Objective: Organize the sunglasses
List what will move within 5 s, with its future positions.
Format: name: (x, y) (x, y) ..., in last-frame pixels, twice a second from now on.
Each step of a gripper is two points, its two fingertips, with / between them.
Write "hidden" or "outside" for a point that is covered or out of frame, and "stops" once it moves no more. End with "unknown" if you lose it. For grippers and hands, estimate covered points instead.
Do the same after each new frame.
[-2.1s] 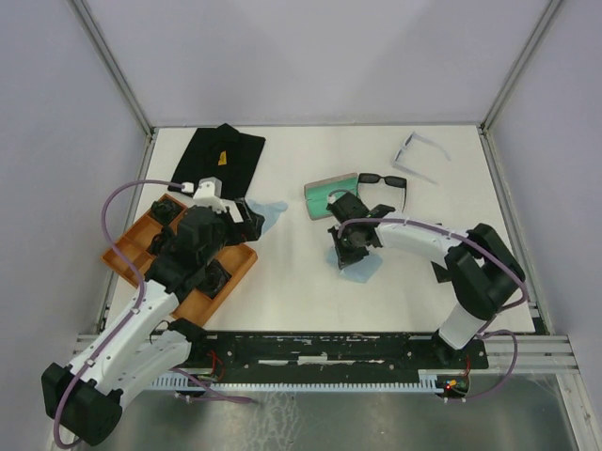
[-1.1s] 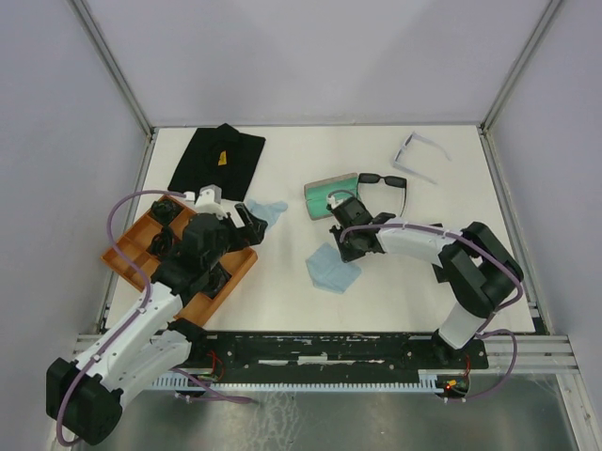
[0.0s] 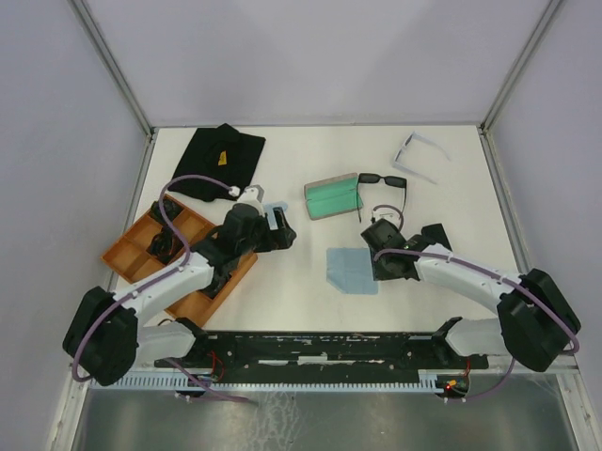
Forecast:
robot's left gripper: (267, 236)/(294, 234) (302, 232)/(321, 236) (312, 237)/(328, 241) (313, 236)/(329, 241) (313, 237)/(329, 241) (315, 242)/(331, 246) (326, 245)/(337, 250) (326, 247)/(334, 251) (328, 250)/(332, 252) (330, 250)/(330, 250) (329, 244)/(329, 244)
robot's right gripper: (378, 275)/(387, 273) (371, 253)/(386, 250) (369, 250)/(378, 248) (368, 249)/(374, 247) (370, 249)/(372, 249) (371, 249)/(371, 249) (371, 247)/(371, 247) (370, 246)/(370, 246) (370, 246)/(370, 246) (368, 245)/(368, 245) (367, 235)/(367, 235)

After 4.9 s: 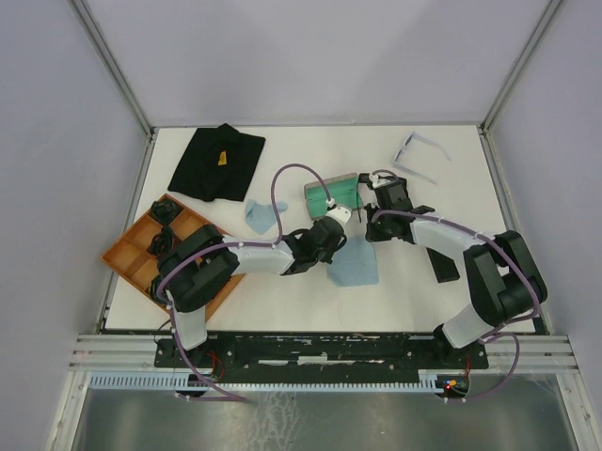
robot's left gripper: (329, 246)/(329, 246) (331, 238)/(331, 238) (330, 244)/(330, 244) (336, 245)/(336, 245) (335, 248)/(335, 248) (334, 253)/(334, 253) (335, 255)/(335, 255) (332, 259)/(332, 259) (333, 264)/(334, 266) (326, 271)/(329, 274) (320, 259)/(328, 265)
robot's right gripper: (367, 236)/(367, 236) (370, 234)/(370, 234) (372, 234)/(372, 234) (372, 241)/(372, 241) (373, 244)/(373, 244) (373, 250)/(373, 250) (373, 257)/(373, 257) (372, 258)/(372, 258) (372, 260)/(372, 260) (372, 263)/(375, 262) (376, 260)/(390, 260)

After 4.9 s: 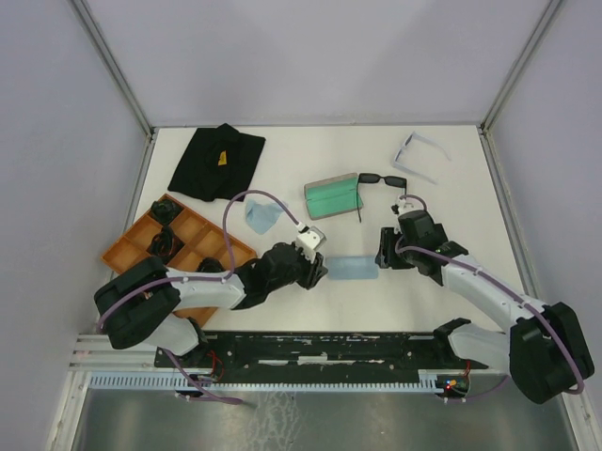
robot's left gripper: (320, 263)/(327, 269) (325, 250)/(334, 253) (327, 249)/(336, 252) (325, 252)/(334, 254) (326, 254)/(334, 256) (327, 257)/(335, 259) stops
robot's right gripper: (376, 260)/(389, 260) (372, 255)/(387, 255) (371, 252)/(382, 253) (371, 252)/(382, 254) (370, 254)/(381, 255) (370, 253)/(381, 254) (370, 254)/(380, 255) (366, 252)/(375, 253) (368, 255)/(378, 256) (370, 257)/(374, 258) (370, 257)/(370, 257)

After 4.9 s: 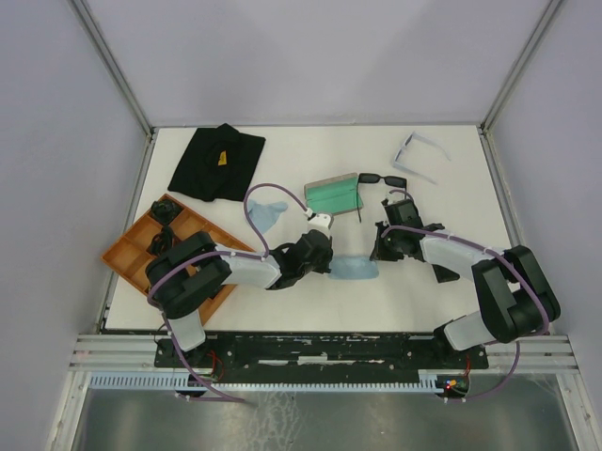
light blue cleaning cloth: (353, 267) (349, 261) (340, 235) (334, 213) (336, 207) stops
robot's left gripper: (331, 257)/(331, 257) (327, 252)/(327, 252) (320, 231)/(320, 231) (316, 204)/(316, 204) (318, 202)/(318, 202) (317, 201)/(317, 201) (316, 195)/(316, 195) stops
robot's right gripper: (371, 258)/(371, 258) (364, 247)/(364, 247) (353, 219)/(353, 219) (346, 198)/(346, 198) (350, 191)/(350, 191) stops

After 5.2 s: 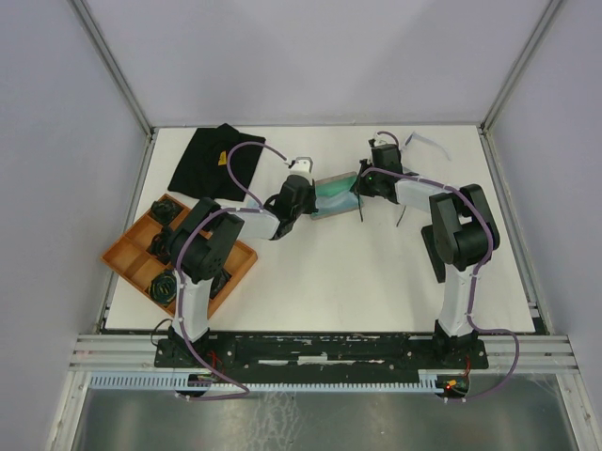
robot's left gripper: (315, 197)/(315, 197) (313, 197)/(313, 197) (313, 197)/(313, 197) (307, 195)/(318, 196) (300, 199)/(314, 200) (292, 199)/(307, 199) (299, 202)/(312, 202) (303, 202)/(316, 202) (307, 206)/(317, 207) (306, 209)/(316, 210) (299, 224)/(308, 224)
robot's right gripper: (353, 189)/(353, 189) (354, 188)/(354, 188) (352, 188)/(356, 188) (352, 185)/(361, 186) (355, 187)/(365, 189) (357, 188)/(368, 190) (356, 194)/(363, 195) (355, 196)/(362, 197) (355, 197)/(359, 197) (353, 202)/(357, 203) (347, 214)/(352, 215)

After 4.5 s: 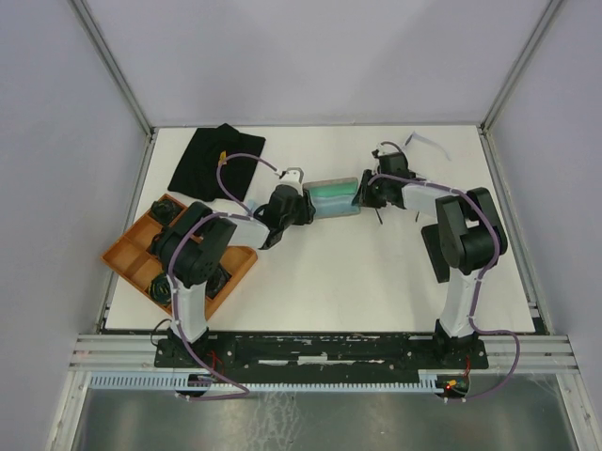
light blue cleaning cloth: (334, 207) (330, 214) (327, 218) stops
green-lined glasses case: (332, 198) (327, 206) (325, 212) stops
black sunglasses: (395, 193) (395, 193) (395, 193) (395, 193) (395, 193) (396, 191) (408, 185) (377, 227) (346, 266) stops
robot's left gripper: (305, 210)/(315, 210) (299, 225)/(308, 225) (289, 225)/(304, 226) (270, 219)/(286, 219) (264, 221)/(280, 220) (263, 222)/(279, 221) (261, 221)/(277, 220) (257, 220)/(273, 219) (246, 220)/(263, 219) (244, 225)/(260, 223) (244, 226)/(261, 224)
robot's right gripper: (353, 203)/(357, 204) (347, 214)/(352, 215) (355, 206)/(367, 207) (369, 187)/(381, 187) (370, 191)/(378, 190) (373, 192)/(373, 192) (383, 181)/(383, 181) (343, 230)/(343, 230) (324, 284)/(324, 284) (318, 297)/(318, 297) (319, 291)/(319, 291)

